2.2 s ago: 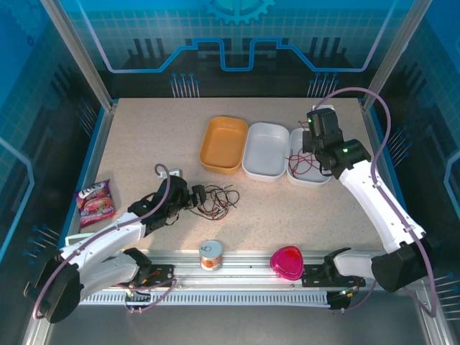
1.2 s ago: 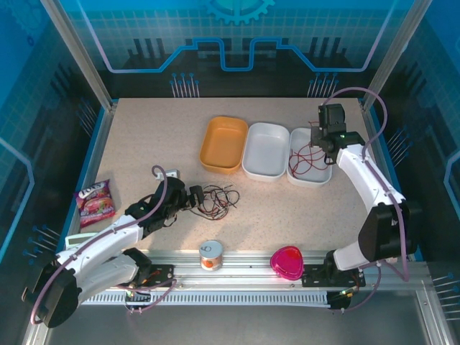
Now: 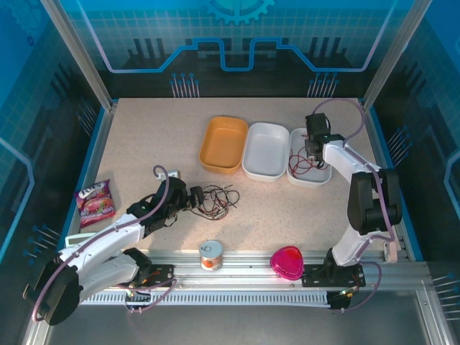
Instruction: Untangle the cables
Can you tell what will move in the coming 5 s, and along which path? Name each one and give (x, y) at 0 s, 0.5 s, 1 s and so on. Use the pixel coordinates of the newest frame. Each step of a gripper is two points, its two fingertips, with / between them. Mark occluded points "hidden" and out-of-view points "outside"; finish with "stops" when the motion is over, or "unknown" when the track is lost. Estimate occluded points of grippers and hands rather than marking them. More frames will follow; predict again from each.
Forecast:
black cable: (216, 199) (216, 199) (216, 199) (216, 199) (216, 199) (216, 199) (210, 198) (202, 196) stops
black cable: (211, 203) (211, 203) (211, 203) (211, 203) (211, 203) (211, 203) (206, 202) (201, 200) stops
black cable: (205, 199) (205, 199) (205, 199) (205, 199) (205, 199) (205, 199) (199, 199) (193, 196) stops
thin white cable: (216, 193) (216, 193) (216, 193) (216, 193) (216, 193) (216, 193) (212, 191) (207, 188) (204, 188) stops
robot's left gripper: (173, 197)/(197, 192) (173, 195)/(197, 190) (174, 193)/(198, 188) (185, 188)/(208, 185) (195, 190)/(217, 189) (204, 199)/(217, 200) (199, 194)/(199, 194) (190, 191)/(191, 191) (187, 193)/(188, 192) stops
robot's right gripper: (323, 147)/(323, 147) (313, 152)/(327, 151) (307, 143)/(335, 143) (274, 162)/(302, 161) (250, 182)/(277, 177) (244, 185)/(271, 181) (237, 192)/(262, 188) (230, 195)/(245, 193) (225, 200)/(232, 199) (218, 205)/(224, 204) (216, 205)/(221, 204)

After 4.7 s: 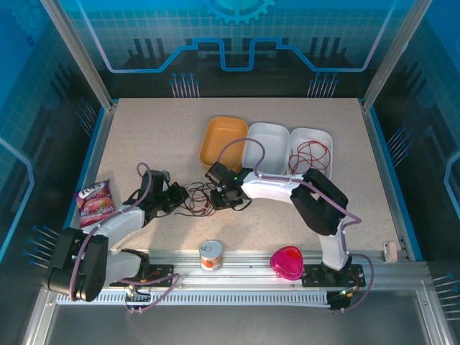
red cable: (207, 203) (213, 201) (219, 200) (227, 198) (243, 187) (248, 182) (245, 181) (240, 179) (254, 170) (280, 155) (301, 148)
black cable: (201, 196) (202, 196) (203, 196) (205, 196) (210, 194) (212, 193) (212, 193) (212, 193) (211, 193) stops
black cable: (200, 200) (204, 201) (208, 202) (213, 202) (224, 192) (226, 190) (224, 191) (222, 191) (217, 193) (211, 196) (210, 197)
black cable: (190, 196) (190, 196) (189, 196) (188, 196) (187, 195) (189, 194) (190, 194) (191, 194) (192, 190) (192, 183) (192, 182)
robot's left gripper: (187, 195)/(187, 194) (187, 194)/(187, 194) (185, 194)/(185, 193) (175, 193)/(176, 193) (173, 194)/(173, 194) (173, 196)/(179, 191) (196, 182)/(208, 187) (227, 197)/(237, 207) (236, 198)/(236, 198) (205, 188)/(205, 189) (200, 189)/(200, 189)
robot's right gripper: (217, 205)/(223, 204) (215, 205)/(221, 204) (221, 204)/(221, 204) (244, 198)/(245, 198) (262, 184)/(262, 184) (265, 177)/(265, 177) (254, 177)/(255, 177) (249, 173)/(250, 173) (260, 169)/(260, 169) (296, 154)/(296, 154) (318, 140)/(318, 140)

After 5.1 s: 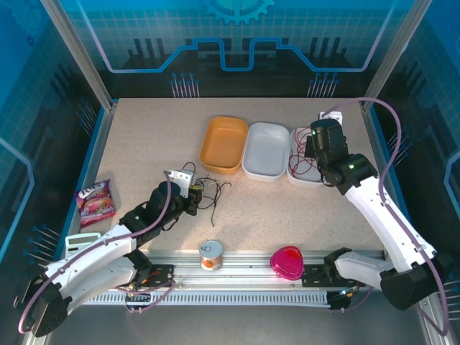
red cable: (305, 147) (307, 153) (308, 159) (308, 162) stops
black cable: (208, 193) (208, 193) (208, 193) (208, 193) (208, 194) (207, 194) (206, 195) (206, 195) (205, 196) (205, 197) (211, 210)
black cable: (192, 182) (192, 182) (193, 182) (191, 182) (190, 186) (190, 190) stops
robot's left gripper: (200, 189)/(200, 189) (200, 190)/(200, 190) (200, 190)/(200, 190) (197, 190)/(198, 190) (193, 189)/(194, 189) (188, 190)/(197, 190) (178, 191)/(197, 188) (163, 196)/(186, 188) (156, 199)/(179, 190) stops
robot's right gripper: (322, 138)/(322, 138) (327, 141)/(327, 141) (319, 156)/(322, 157) (308, 157)/(324, 161) (284, 155)/(310, 156) (244, 176)/(270, 170) (220, 183)/(242, 175) (217, 189)/(231, 183) (213, 193)/(228, 188) (211, 202)/(226, 197) (214, 204)/(224, 200)

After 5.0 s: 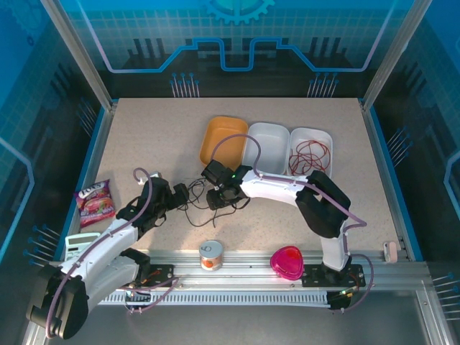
black cable: (211, 210) (211, 210) (211, 210) (211, 210) (210, 203) (213, 192) (228, 165) (243, 158) (259, 151) (268, 148) (266, 151)
robot's right gripper: (214, 204)/(225, 200) (214, 205)/(224, 201) (217, 216)/(227, 207) (222, 222)/(229, 211) (224, 214)/(225, 213) (225, 194)/(225, 193) (252, 178)/(252, 177) (279, 163)/(279, 163) (273, 154)/(274, 154) (263, 149)/(264, 149) (266, 151)/(266, 151)

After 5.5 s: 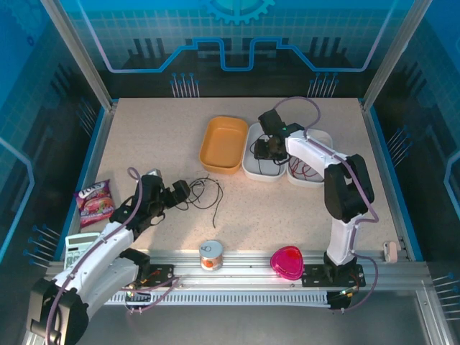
black cable: (210, 197) (210, 197) (209, 197) (206, 198) (207, 197) (209, 197) (214, 194) (220, 191) (221, 179) (218, 167) (209, 157)
black cable: (190, 194) (190, 194) (190, 194) (190, 194) (189, 194) (189, 193) (184, 190) (177, 187) stops
robot's left gripper: (163, 198)/(184, 187) (167, 196)/(180, 190) (168, 197)/(177, 192) (171, 195)/(176, 193) (174, 194)/(175, 193) (172, 193)/(173, 193) (159, 186)/(159, 186) (151, 181)/(151, 180) stops
robot's right gripper: (259, 155)/(271, 156) (239, 171)/(252, 169) (221, 202)/(233, 200) (214, 209)/(226, 207) (212, 205)/(226, 204) (220, 206)/(220, 206) (241, 194)/(241, 194) (243, 190)/(244, 190) (244, 176)/(245, 175) (234, 161)/(234, 161) (223, 148)/(223, 148)

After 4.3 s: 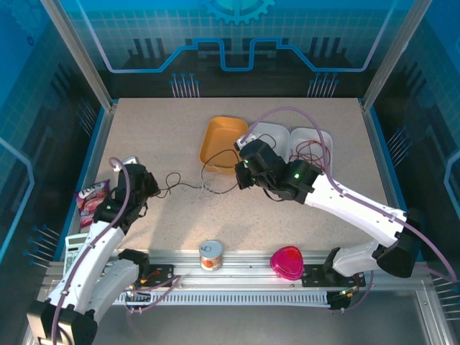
black cable: (222, 170) (211, 161) (207, 152) (213, 153) (215, 148) (207, 149) (197, 147) (206, 136) (237, 130) (267, 129) (272, 130)
black cable: (174, 185) (175, 186) (174, 188) (175, 186) (164, 188) (166, 188) (169, 188) stops
thin white cable: (208, 182) (203, 184) (203, 185) (209, 192) (217, 209) stops
robot's right gripper: (241, 166)/(241, 166) (224, 154)/(224, 153) (223, 142)/(223, 142) (234, 148)/(235, 148) (245, 141)/(245, 141) (241, 134)/(241, 133) (204, 147)/(205, 146) (218, 110)/(219, 110) (247, 104)/(247, 104) (277, 104)/(278, 104) (278, 106)/(278, 106)

